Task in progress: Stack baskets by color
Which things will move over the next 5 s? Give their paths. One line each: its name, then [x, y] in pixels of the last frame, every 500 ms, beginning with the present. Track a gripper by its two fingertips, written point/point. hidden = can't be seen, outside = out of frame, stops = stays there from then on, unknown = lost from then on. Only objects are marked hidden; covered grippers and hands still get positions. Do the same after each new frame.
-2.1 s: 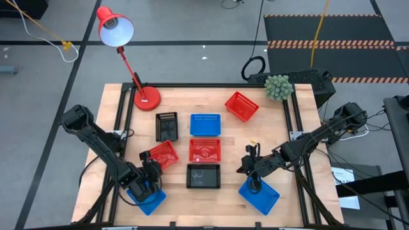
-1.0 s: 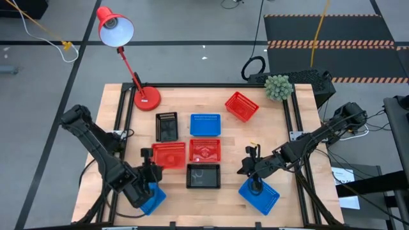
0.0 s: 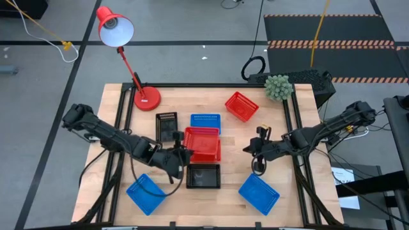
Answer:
red plastic basket: [201, 141] [204, 146] stops
robot's left gripper: [194, 152]/[194, 152] [198, 156]/[198, 156] [201, 158]/[201, 158] [199, 157]/[199, 157] [198, 156]/[198, 156] [199, 155]/[199, 156] [200, 151]/[201, 159] [195, 155]/[196, 164] stops
robot's right gripper: [242, 150]/[242, 150] [242, 150]/[242, 150] [242, 150]/[242, 150] [242, 150]/[242, 150] [242, 150]/[242, 150] [242, 150]/[242, 150] [240, 154]/[240, 154] [246, 191]/[246, 190] [254, 215]/[254, 210] [260, 216]/[261, 208] [259, 215]/[260, 208]

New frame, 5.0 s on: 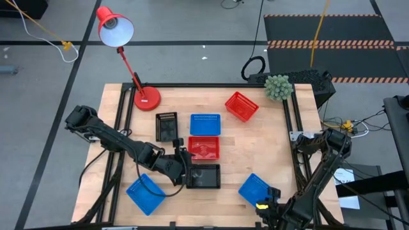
blue plastic basket: [259, 194] [256, 193] [253, 189] [245, 174] [228, 149] [212, 124] [209, 121] [205, 117] [207, 120] stops
robot's left gripper: [195, 155]/[196, 164] [195, 155]/[196, 164] [195, 155]/[196, 164] [190, 155]/[191, 163] [180, 155]/[181, 163] [170, 148]/[172, 156] [170, 146]/[173, 154] [170, 146]/[173, 154] [172, 144]/[174, 152] stops
robot's right gripper: [259, 215]/[260, 208] [258, 212]/[259, 207] [258, 206]/[258, 205] [252, 188]/[252, 188] [236, 159]/[236, 159] [217, 131]/[217, 131] [210, 128]/[210, 128] stops

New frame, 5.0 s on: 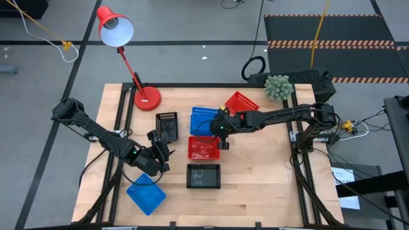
robot's right gripper: [212, 130]/[212, 130] [212, 130]/[212, 130] [212, 131]/[212, 130] [212, 131]/[212, 131] [212, 131]/[212, 130] [211, 131]/[212, 128] [211, 132]/[211, 127] [211, 128]/[211, 126] [211, 129]/[211, 128] [211, 131]/[211, 125] [223, 128]/[223, 126]

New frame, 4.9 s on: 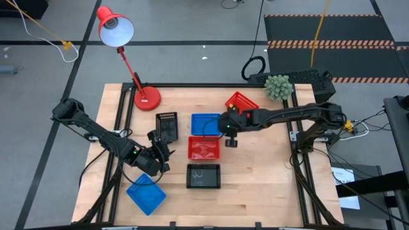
robot's left gripper: [173, 143]/[175, 150] [173, 141]/[176, 149] [173, 142]/[176, 149] [173, 138]/[176, 146] [180, 129]/[180, 130] [184, 125]/[184, 126] [185, 122]/[185, 122] [180, 120]/[180, 120] [178, 123]/[178, 124] stops
robot's right gripper: [222, 129]/[222, 126] [223, 126]/[223, 125] [219, 125]/[219, 125] [219, 125]/[219, 125] [224, 122]/[224, 122] [225, 124]/[225, 124] [225, 124]/[225, 124] [236, 118]/[236, 118] [243, 119]/[244, 115] stops

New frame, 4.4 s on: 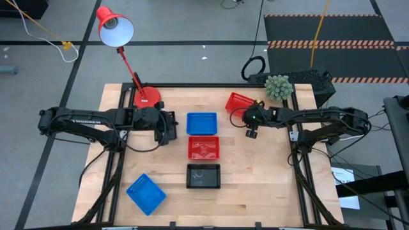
red plastic basket: [241, 106] [236, 109] [232, 112] [222, 122] [209, 137] [203, 140] [202, 142] [201, 143] stops
robot's left gripper: [178, 123]/[178, 124] [178, 123]/[178, 124] [177, 125]/[177, 125] [176, 134]/[176, 135] stops
robot's right gripper: [243, 120]/[245, 115] [245, 118]/[246, 115] [242, 118]/[242, 118] [233, 130]/[233, 130] [222, 149]/[222, 149] [214, 153]/[214, 153] stops

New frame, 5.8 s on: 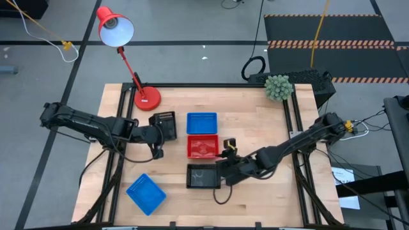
black plastic basket: [166, 127] [166, 127] [166, 127] [166, 127] [168, 128] [172, 129] [180, 141] [188, 159] [194, 163] [195, 165] [197, 167]
robot's left gripper: [172, 137]/[172, 138] [166, 138]/[167, 145] [163, 137]/[164, 144] [162, 139]/[162, 143] [161, 138]/[161, 142] [164, 141]/[164, 141] [168, 152]/[168, 152] [172, 165]/[172, 165] [178, 168]/[178, 168] stops
robot's right gripper: [215, 161]/[215, 155] [218, 163]/[218, 157] [217, 163]/[217, 157] [217, 163]/[217, 157] [217, 163]/[217, 157] [217, 163]/[217, 157] [217, 163]/[217, 157] [210, 168]/[209, 162] [205, 171]/[205, 160] [209, 169]/[207, 163] [209, 171]/[209, 170]

